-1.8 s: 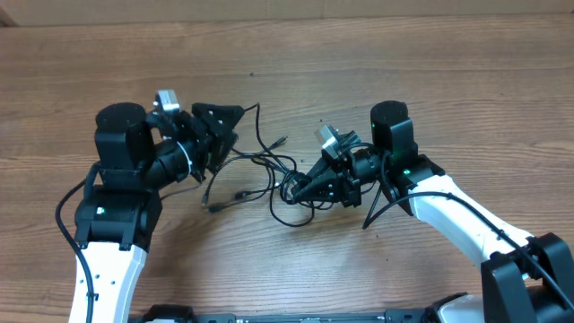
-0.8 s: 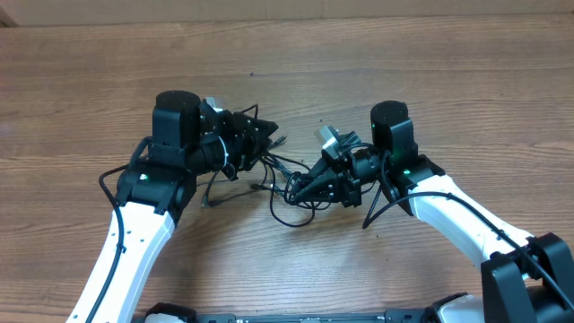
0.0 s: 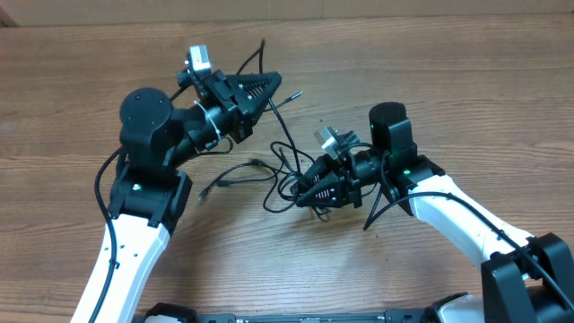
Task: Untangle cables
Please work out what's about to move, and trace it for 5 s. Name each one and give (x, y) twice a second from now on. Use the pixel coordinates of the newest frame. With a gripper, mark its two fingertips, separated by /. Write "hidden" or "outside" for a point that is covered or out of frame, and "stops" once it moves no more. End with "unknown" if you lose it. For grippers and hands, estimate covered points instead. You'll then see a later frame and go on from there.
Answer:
black cable with silver plug: (274, 117) (223, 91) (221, 88) (240, 99) (242, 122) (267, 139) (295, 137) (295, 130) (294, 122) (297, 120) (292, 129)
black USB cable: (278, 183) (251, 178) (243, 182) (244, 186) (247, 193) (283, 187) (321, 182) (316, 177) (316, 177) (313, 176) (309, 179)
black USB cable: (272, 182) (249, 178) (244, 184) (244, 189) (247, 195) (282, 190) (320, 184) (315, 180) (314, 180) (310, 179) (306, 181)
robot's left gripper: (280, 76)/(280, 76) (217, 25)/(217, 25) (216, 25)/(216, 25) (245, 36)/(244, 36) (250, 47)/(242, 34) (256, 112)/(254, 78) (246, 163)/(263, 126) (233, 184)/(256, 148) (229, 191)/(254, 156) (257, 163)/(290, 140) (268, 157)/(301, 137)
robot's right gripper: (297, 200)/(292, 191) (294, 197)/(292, 186) (286, 166)/(283, 146) (256, 168)/(256, 146) (247, 169)/(247, 169) (295, 122)/(295, 122) (317, 98)/(317, 98) (316, 87)/(316, 87) (320, 79)/(320, 79) (318, 77)/(318, 77) (305, 94)/(305, 94)

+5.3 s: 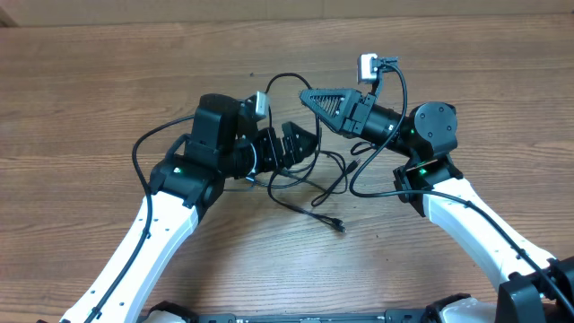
black cable with silver plug: (290, 132) (288, 138) (317, 116) (345, 94) (403, 125) (461, 155) (502, 176) (480, 161) (498, 170) (552, 193) hidden
black USB cable: (308, 179) (304, 184) (314, 178) (325, 172) (348, 171) (371, 169) (390, 168) (390, 168) (390, 168) (396, 170) (396, 170)
black USB cable: (305, 182) (301, 186) (311, 180) (320, 175) (348, 176) (377, 178) (399, 179) (399, 179) (399, 179) (407, 181) (407, 181)
robot's left gripper: (282, 150)/(315, 139) (264, 162)/(300, 156) (228, 173)/(271, 164) (224, 179)/(267, 169) (224, 179)/(267, 170) (224, 181)/(267, 171) stops
robot's right gripper: (305, 94)/(305, 94) (304, 97)/(304, 97) (310, 89)/(310, 89) (401, 40)/(401, 40) (491, 48)/(491, 48) (567, 120)/(567, 120) outside (500, 145)/(500, 145) (561, 208)/(561, 208) outside outside

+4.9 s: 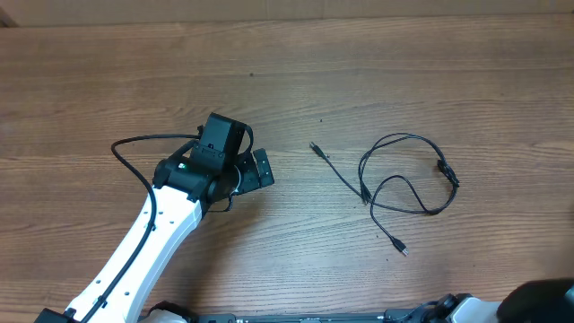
black USB cable: (396, 170) (396, 170) (396, 170) (396, 170) (396, 170) (384, 168) (374, 166) (358, 160) (329, 139) (290, 145) (264, 153)
black USB cable: (407, 181) (407, 181) (407, 181) (407, 181) (407, 181) (394, 180) (384, 179) (366, 173) (326, 145) (284, 148) (259, 156)
robot's left gripper: (224, 184)/(266, 169) (225, 185)/(267, 170) (226, 185)/(268, 170) (223, 184)/(265, 170) (206, 179)/(248, 160) (195, 179)/(235, 156) (190, 183)/(228, 158) (212, 179)/(251, 161) (229, 150)/(266, 143) (254, 134)/(290, 141) (259, 135)/(292, 143)
robot's right gripper: outside outside outside (454, 128)/(494, 142) (430, 177)/(466, 185) (420, 169)/(428, 169) (416, 159)/(433, 154) (404, 154)/(404, 154) (365, 133)/(365, 133) (320, 143)/(320, 143) (298, 127)/(298, 127)

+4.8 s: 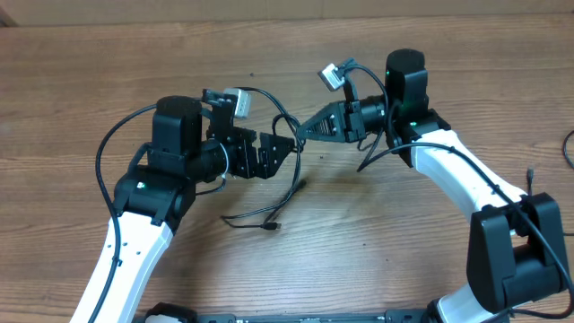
black USB cable: (265, 153) (263, 153) (259, 160) (255, 165) (248, 175) (245, 183) (243, 184) (244, 186) (246, 186) (247, 187) (254, 189)
black USB cable: (259, 156) (258, 157) (254, 164) (250, 170) (243, 181) (240, 189) (238, 191) (239, 193) (240, 194) (242, 195) (251, 195)
robot's left gripper: (258, 135)/(293, 143) (266, 134)/(285, 139) (274, 132)/(274, 132) (265, 136)/(265, 136) (248, 141)/(248, 141) (245, 155)/(245, 155) (244, 164)/(245, 164) (242, 168)/(242, 168) (240, 169)/(240, 169) (246, 168)/(247, 168) (250, 168)/(250, 168)
robot's right gripper: (299, 132)/(299, 132) (298, 127)/(298, 127) (288, 135)/(288, 135) (306, 112)/(303, 113) (308, 110)/(322, 110) (293, 137)/(305, 117) (266, 167)/(275, 143) (263, 167)/(275, 134) (260, 172)/(272, 137) (258, 182)/(266, 149) (264, 163)/(264, 163)

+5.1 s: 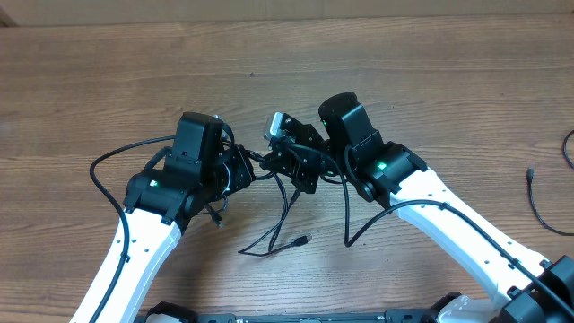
robot's left gripper: (250, 168)/(250, 168) (250, 169)/(250, 169) (250, 169)/(250, 169) (250, 169)/(250, 169) (246, 175)/(246, 175) (233, 176)/(233, 176) (239, 178)/(239, 178) (249, 181)/(249, 181) (252, 183)/(252, 183) (255, 181)/(255, 181) (258, 179)/(258, 179)
robot's right gripper: (264, 162)/(264, 162) (261, 159)/(263, 154) (264, 161)/(265, 159) (267, 157)/(267, 156) (268, 157)/(268, 157) (300, 137)/(300, 137) (281, 169)/(287, 147) (271, 176)/(273, 159) (271, 165)/(272, 159) stops

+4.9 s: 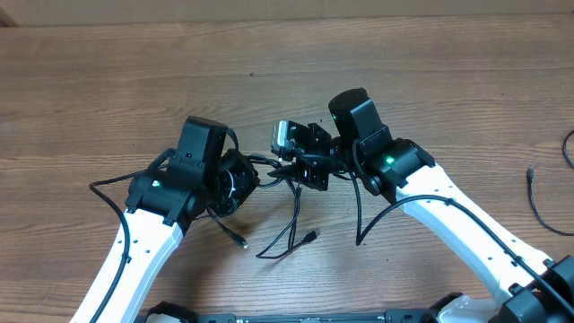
black USB cable: (262, 196) (263, 195) (263, 195) (265, 197) (263, 197) (262, 195) (265, 191) (267, 188) stops
black USB cable: (260, 201) (261, 200) (262, 201) (264, 203) (264, 202) (263, 199) (264, 196) (266, 193) stops
robot's left gripper: (257, 180)/(257, 180) (259, 179)/(259, 179) (259, 179)/(259, 179) (262, 176)/(262, 176) (256, 183)/(256, 183) (258, 172)/(258, 172) (266, 174)/(266, 174) (268, 175)/(268, 175) (270, 172)/(270, 172) (272, 170)/(272, 170) (273, 168)/(273, 168)
robot's right gripper: (271, 171)/(273, 154) (272, 161)/(272, 161) (273, 159)/(273, 158) (291, 146)/(291, 146) (320, 128)/(329, 119) (293, 177)/(295, 151) (289, 168)/(291, 151) (292, 155)/(292, 155) stops

